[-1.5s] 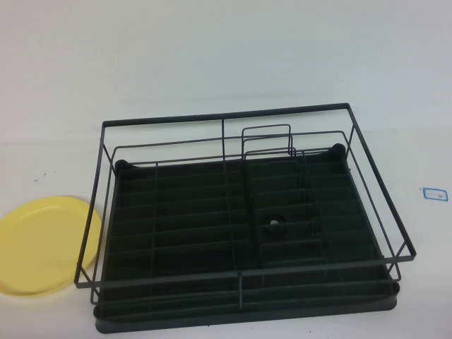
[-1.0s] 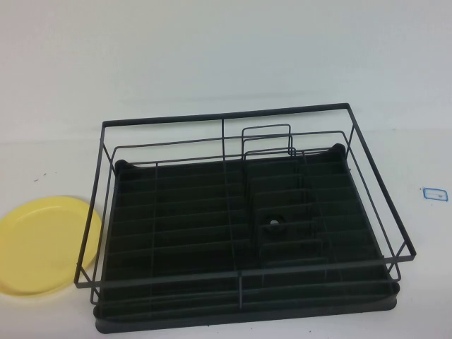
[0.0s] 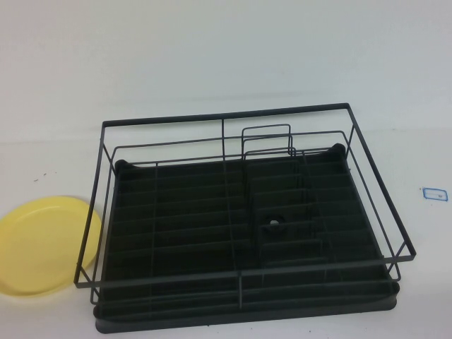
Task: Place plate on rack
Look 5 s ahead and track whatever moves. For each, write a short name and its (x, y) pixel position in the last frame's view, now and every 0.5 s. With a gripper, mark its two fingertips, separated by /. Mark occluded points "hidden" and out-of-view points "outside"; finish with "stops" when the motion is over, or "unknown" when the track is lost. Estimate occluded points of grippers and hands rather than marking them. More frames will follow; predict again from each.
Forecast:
robot's right gripper: outside outside outside outside outside (443, 21)/(443, 21) (440, 104)/(440, 104) (394, 143)/(394, 143) (382, 161)/(382, 161) (383, 159)/(383, 159) (375, 173)/(375, 173)

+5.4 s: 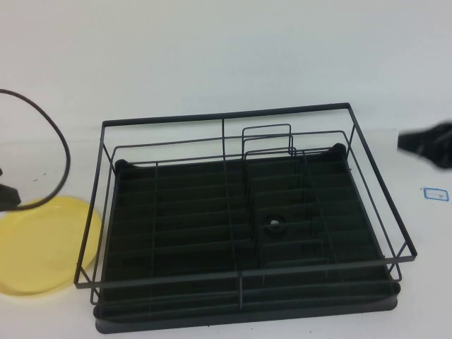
yellow plate: (44, 245) (44, 245) (44, 245) (44, 245) (69, 205) (95, 165) (120, 126) (170, 134) (177, 135) (176, 134) (180, 135)
robot's left gripper: (11, 192)/(11, 192) outside outside outside (11, 256)/(12, 255) outside (27, 99)/(28, 99) (94, 99)/(94, 99) (92, 100)/(92, 100) (90, 98)/(90, 98) (93, 95)/(93, 95)
robot's right gripper: (403, 141)/(403, 141) outside (422, 51)/(422, 51) (386, 64)/(386, 64) (385, 64)/(385, 64) (385, 64)/(385, 64) (342, 88)/(347, 84) (276, 132)/(289, 129) (267, 116)/(276, 115) (247, 118)/(259, 116) (249, 128)/(251, 128)

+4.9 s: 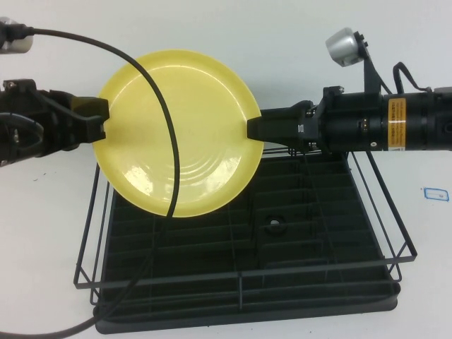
yellow plate: (178, 133) (189, 146) (231, 129) (273, 112) (302, 102) (290, 116) (288, 115) (283, 108) (277, 124) (263, 132) (271, 156)
robot's left gripper: (92, 95)/(93, 95) (111, 89)/(127, 89) (111, 40)/(148, 31) (82, 19)/(112, 12) outside outside outside stops
robot's right gripper: (248, 129)/(250, 129) (254, 132)/(255, 132) (265, 119)/(265, 118) (323, 4)/(324, 3) (340, 44)/(341, 43) (322, 63)/(322, 62) (323, 64)/(323, 63) (317, 53)/(318, 51) (308, 72)/(309, 71) (296, 83)/(296, 82) (305, 113)/(305, 111)

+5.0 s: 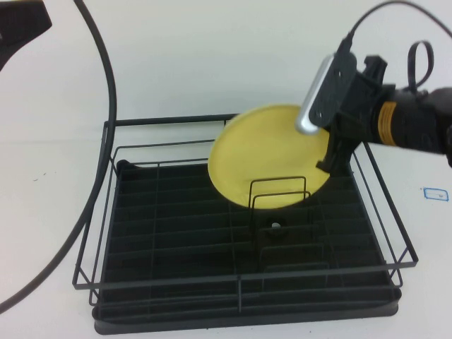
yellow plate: (271, 156) (274, 162) (276, 168) stops
robot's right gripper: (305, 113)/(305, 111) (305, 134)/(309, 125) (309, 102)/(328, 68) outside outside outside outside outside stops

